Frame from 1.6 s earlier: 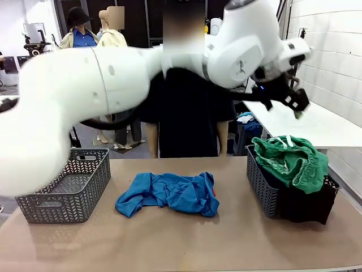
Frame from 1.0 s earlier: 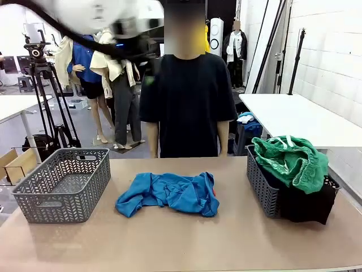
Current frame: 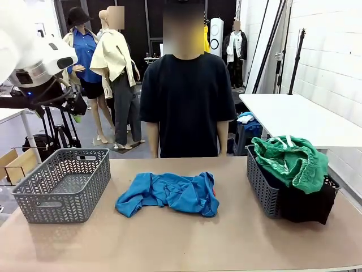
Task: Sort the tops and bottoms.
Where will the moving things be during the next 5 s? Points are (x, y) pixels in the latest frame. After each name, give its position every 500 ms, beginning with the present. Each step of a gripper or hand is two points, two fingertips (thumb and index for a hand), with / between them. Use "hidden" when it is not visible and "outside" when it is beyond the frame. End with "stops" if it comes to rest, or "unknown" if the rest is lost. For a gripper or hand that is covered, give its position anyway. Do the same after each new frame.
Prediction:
robot's left gripper: (77, 120)/(44, 115) (76, 120)/(42, 115) (56, 113)/(20, 108) (36, 114)/(2, 111) (39, 116)/(5, 113) stops
robot's right gripper: outside outside outside (314, 72)/(295, 74) (267, 101)/(257, 103) (228, 134)/(212, 140) (225, 139)/(208, 148) (216, 158)/(200, 167) (206, 187)/(190, 196) (213, 181)/(196, 191) (221, 183)/(203, 192)

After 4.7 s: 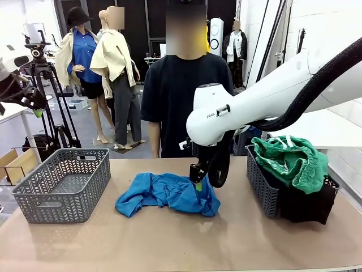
blue shirt: (170, 194) (169, 194) (167, 194) (165, 194) (166, 191) (167, 186) (168, 182) (199, 129) (199, 110) (197, 107) (199, 107)
human hand on the left: outside outside outside outside outside outside outside outside (160, 162)/(157, 169) (139, 153)/(134, 161) (104, 138)/(97, 148)
robot's right gripper: (217, 180)/(199, 190) (220, 188)/(203, 197) (209, 195)/(192, 202) (206, 196)/(189, 202) (201, 199)/(192, 202) (197, 200)/(195, 201) (198, 175)/(196, 175) (206, 82)/(204, 83) (203, 53)/(201, 54) (208, 47)/(206, 48) (207, 49)/(205, 50)

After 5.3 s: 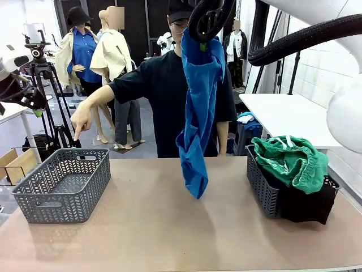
blue shirt: (200, 107) (204, 107) (203, 107) (202, 106) (186, 103) (155, 95) (138, 85) (127, 85) (116, 85) (80, 87) (58, 102)
robot's left gripper: (38, 115)/(5, 113) (38, 115)/(5, 113) (9, 118)/outside outside outside outside stops
robot's right gripper: (207, 49)/(205, 50) (207, 49)/(205, 50) (207, 49)/(205, 50) (207, 49)/(205, 50) (190, 52)/(188, 53) (154, 31)/(153, 32) (138, 19)/(136, 21) (142, 19)/(140, 20) (118, 12)/(115, 13) (69, 22)/(67, 24) (38, 36)/(35, 37)

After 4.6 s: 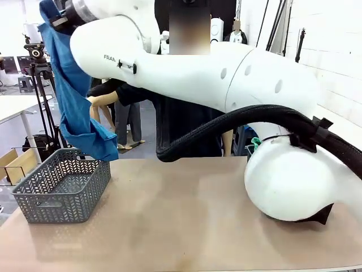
blue shirt: (74, 90) (54, 105) (60, 132) (66, 159) (70, 176) (71, 175) (71, 173) stops
human hand on the left: (85, 126)/(78, 137) (86, 126)/(78, 136) outside outside outside outside outside (145, 157)/(137, 160) outside outside outside
robot's right gripper: (62, 24)/(60, 25) (36, 46)/(33, 47) (59, 102)/(56, 103) (67, 145)/(65, 147) (70, 166)/(68, 167) (78, 165)/(68, 172) (84, 137)/(66, 148) (130, 87)/(114, 99) (195, 49)/(179, 61) (237, 66)/(214, 80) (273, 128)/(247, 142)

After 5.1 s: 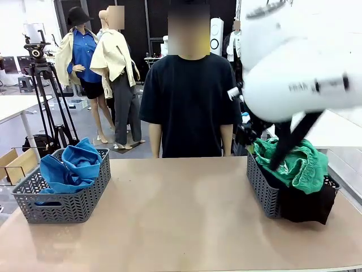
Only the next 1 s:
robot's right gripper: (279, 138)/(253, 151) (290, 127)/(261, 137) (288, 129)/(260, 140)

